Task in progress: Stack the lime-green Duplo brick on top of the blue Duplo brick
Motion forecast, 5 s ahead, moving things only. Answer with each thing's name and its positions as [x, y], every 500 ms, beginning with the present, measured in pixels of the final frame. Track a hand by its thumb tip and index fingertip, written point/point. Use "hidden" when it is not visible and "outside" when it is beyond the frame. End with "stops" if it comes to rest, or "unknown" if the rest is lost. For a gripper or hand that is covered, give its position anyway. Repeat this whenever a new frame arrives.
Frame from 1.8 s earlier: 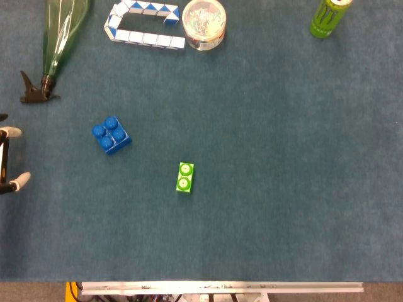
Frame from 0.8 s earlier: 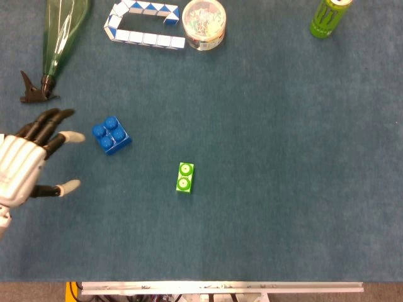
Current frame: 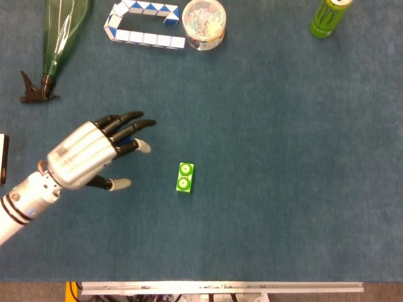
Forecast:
five-fingered robot hand: [130, 182]/[150, 150] [159, 187]/[179, 163] [179, 186]/[201, 164] [191, 186]/[213, 165] [199, 188]/[223, 165] [203, 187]/[231, 162] [200, 191]/[233, 164] [184, 198]/[219, 174] [168, 202]/[204, 182] [164, 205]/[199, 185] [160, 205]/[195, 185]

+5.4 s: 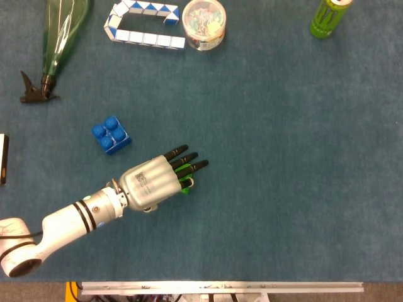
lime-green Duplo brick: [183, 178] [183, 178] [183, 179] [183, 180] [183, 180] [183, 180] [183, 180] [183, 180] [181, 180] [177, 180] [172, 179]
five-fingered robot hand: [156, 206]/[191, 186] [156, 207]/[190, 184] [157, 209]/[190, 186] [155, 213]/[187, 188] [151, 215]/[182, 188] [150, 217]/[180, 189] [154, 219]/[185, 191] [161, 220]/[193, 195] [159, 219]/[191, 194] [148, 217]/[179, 191] [139, 218]/[168, 191]

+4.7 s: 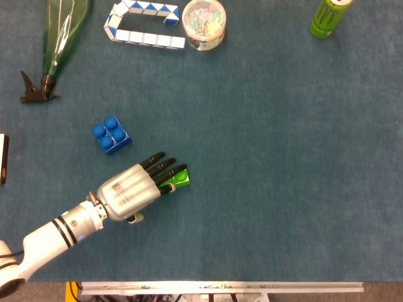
lime-green Duplo brick: [174, 179] [171, 179] [170, 179] [170, 179] [170, 179] [170, 179] [170, 179] [170, 179] [170, 179] [170, 178] [166, 174]
five-fingered robot hand: [143, 216]/[173, 190] [137, 219]/[165, 192] [143, 208]/[166, 179] [146, 194]/[164, 161] [149, 189]/[164, 154] [155, 190]/[166, 157] [160, 190]/[167, 160] [164, 189]/[167, 162] [164, 188]/[165, 167] [165, 187]/[163, 169] [162, 184]/[157, 167]

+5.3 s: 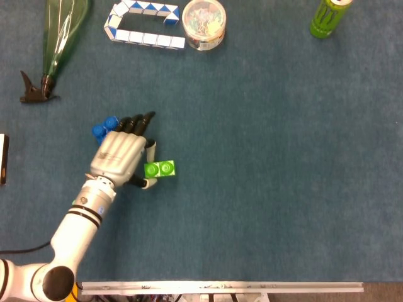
lime-green Duplo brick: [160, 169] [138, 148] [118, 130] [107, 121] [103, 120] [101, 121] [100, 123] [101, 125] stops
five-fingered robot hand: [156, 181]/[150, 162] [135, 160]/[127, 141] [116, 142]/[106, 124] [106, 133]/[95, 116] [102, 131]/[91, 115] [99, 132]/[88, 116] [99, 133]/[88, 118] [99, 136]/[88, 120] [100, 138]/[90, 121] [99, 138]/[91, 98] [78, 143]/[72, 88]

